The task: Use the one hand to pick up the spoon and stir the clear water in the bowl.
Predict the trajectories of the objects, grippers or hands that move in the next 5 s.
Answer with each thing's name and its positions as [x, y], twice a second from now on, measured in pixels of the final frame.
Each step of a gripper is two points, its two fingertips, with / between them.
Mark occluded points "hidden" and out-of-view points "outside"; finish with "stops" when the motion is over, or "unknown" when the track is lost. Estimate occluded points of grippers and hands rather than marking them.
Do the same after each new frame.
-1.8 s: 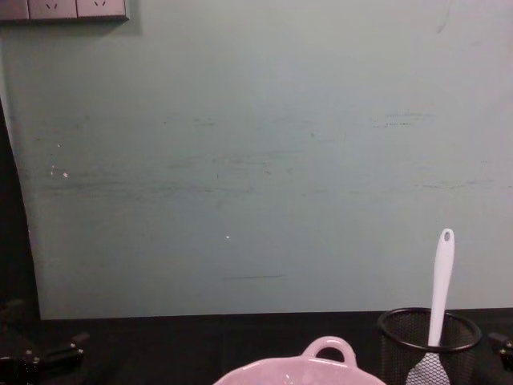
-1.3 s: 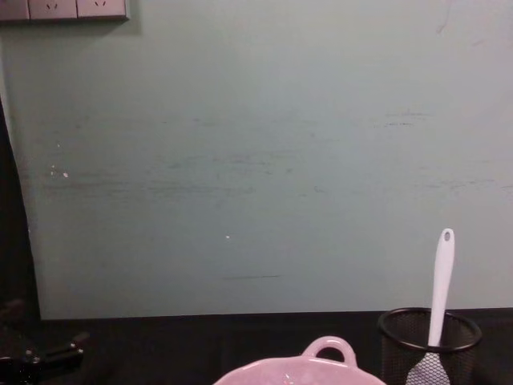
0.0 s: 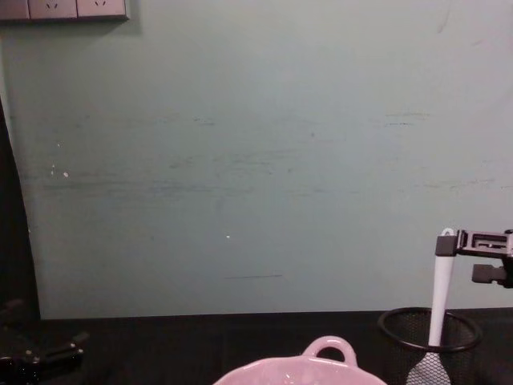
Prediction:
white silicone spatula: [436, 325] [436, 325] [436, 325] [436, 324] [438, 315] [445, 246] [398, 184] [324, 243] [293, 328] [279, 325] [317, 323]
robot's right gripper: [441, 247]/[476, 271] [423, 250]/[456, 273] [419, 250]/[450, 271] [426, 256]/[443, 267] [436, 260]/[441, 263] [447, 176]/[452, 176] [402, 74]/[407, 74] [313, 184]/[318, 183] [284, 264]/[289, 260] [266, 252]/[272, 248] [317, 257]/[322, 253]

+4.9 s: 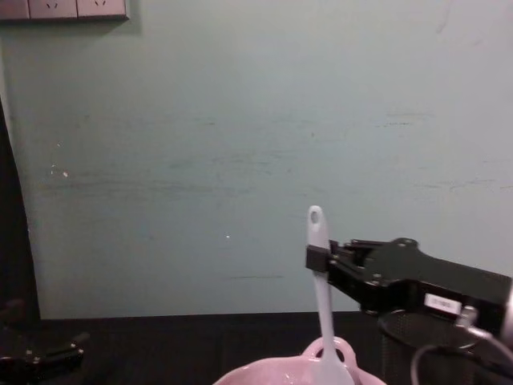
white silicone spatula: [326, 322] [278, 331] [265, 322] [302, 312] [282, 332] [280, 323] [309, 318] [288, 327] [276, 332] [295, 336] [289, 335]
robot's right gripper: [312, 254]/[318, 249] [283, 275]/[288, 271] [255, 253]/[262, 250] [325, 232]/[331, 229] [291, 266]/[297, 263] [252, 252]/[258, 250] [311, 240]/[317, 237] [283, 267]/[288, 264] [262, 253]/[269, 250] [309, 252]/[315, 249] [276, 264]/[281, 261]

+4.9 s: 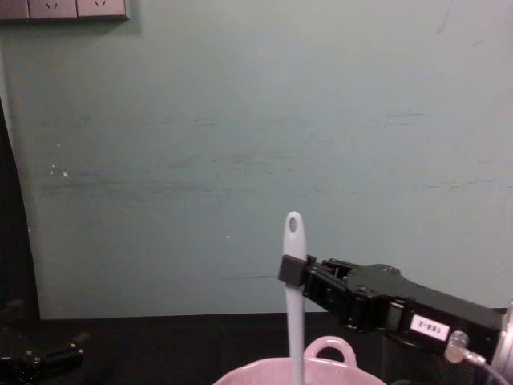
white silicone spatula: [296, 339] [276, 319] [315, 312] [316, 336] [278, 326] [314, 317] [306, 343] [269, 326] [290, 316] [313, 327] [265, 330]
robot's right gripper: [287, 265]/[293, 263] [261, 251]/[268, 249] [315, 240]/[322, 237] [306, 268]/[312, 266] [260, 256]/[266, 254] [309, 243]/[315, 240] [296, 273]/[301, 269] [241, 254]/[248, 251] [293, 238]/[300, 235] [303, 257]/[309, 254] [244, 264]/[251, 261]

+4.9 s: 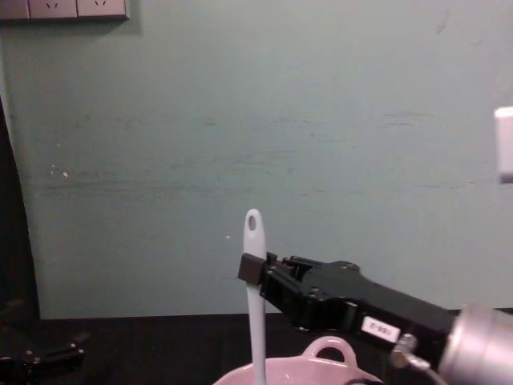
white silicone spatula: [257, 336] [290, 319] [298, 348] [257, 331] [296, 314] [314, 330] [315, 326] [316, 322] [291, 322] [318, 274] [368, 260]
robot's right gripper: [246, 263]/[253, 260] [291, 242]/[297, 239] [290, 279]/[296, 276] [235, 260]/[242, 256] [288, 240]/[295, 237] [293, 265]/[299, 261] [256, 256]/[262, 253] [302, 254]/[309, 250] [280, 251]/[286, 248] [314, 182]/[320, 183] [396, 105]/[401, 107]

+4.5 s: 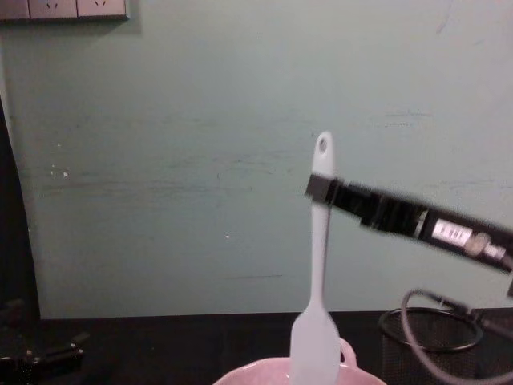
white silicone spatula: [318, 274] [368, 260] [418, 245] [436, 264] [433, 297] [432, 312] [432, 319] [433, 321] stops
robot's right gripper: [314, 182]/[320, 183] [396, 105]/[401, 107] [446, 135]/[452, 138] [440, 190]/[446, 193] [437, 224]/[442, 227] [433, 241]/[438, 244] [433, 249]/[439, 251] [426, 246]/[440, 252] [416, 241]/[448, 256] [417, 263]/[462, 262] [457, 262]/[511, 245]

